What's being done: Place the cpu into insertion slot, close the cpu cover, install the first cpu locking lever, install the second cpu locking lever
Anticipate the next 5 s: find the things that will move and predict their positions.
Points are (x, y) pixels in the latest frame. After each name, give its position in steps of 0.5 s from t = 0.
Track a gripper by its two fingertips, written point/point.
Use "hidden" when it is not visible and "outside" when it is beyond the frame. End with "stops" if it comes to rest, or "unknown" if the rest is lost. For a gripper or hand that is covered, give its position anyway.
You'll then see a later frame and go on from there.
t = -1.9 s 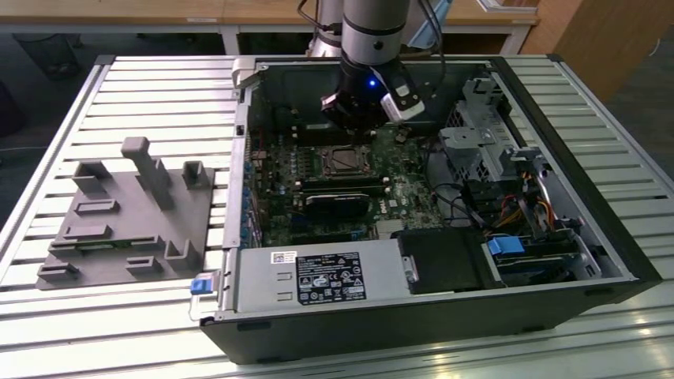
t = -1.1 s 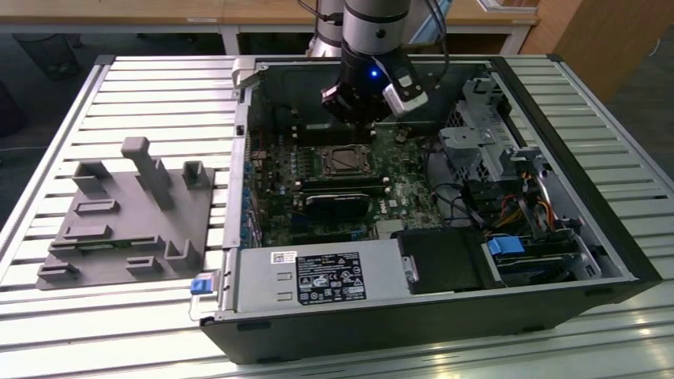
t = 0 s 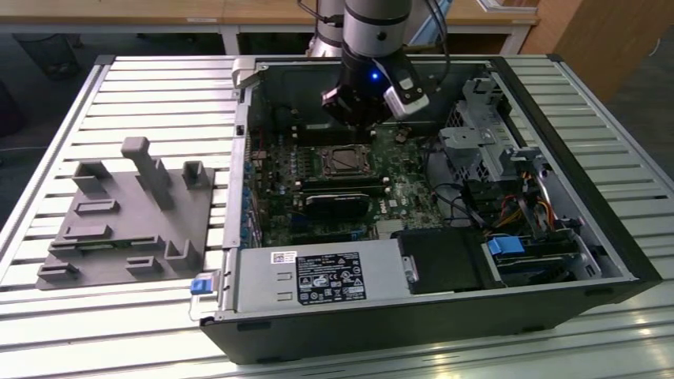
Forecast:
gripper: (359, 148)/(358, 148) (359, 149)/(359, 149) (359, 150)/(359, 151) (360, 151)/(359, 151) (360, 152)/(359, 152) (360, 153)/(359, 153) (360, 154)/(360, 154) (361, 156)/(360, 156) (361, 160)/(361, 160) (361, 163)/(360, 163) (361, 168)/(361, 168)

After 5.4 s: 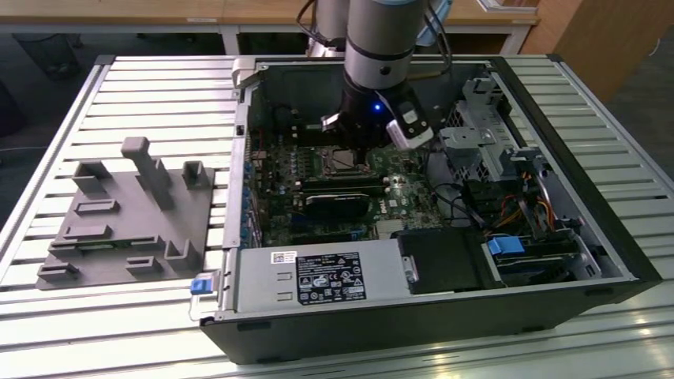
gripper: (361, 170)/(360, 170) (353, 171)/(352, 171) (349, 173)/(349, 173) (342, 175)/(341, 175) (340, 177)/(340, 177) (340, 180)/(339, 180) (339, 181)/(338, 181) (334, 180)/(333, 180) (331, 182)/(330, 182) stops

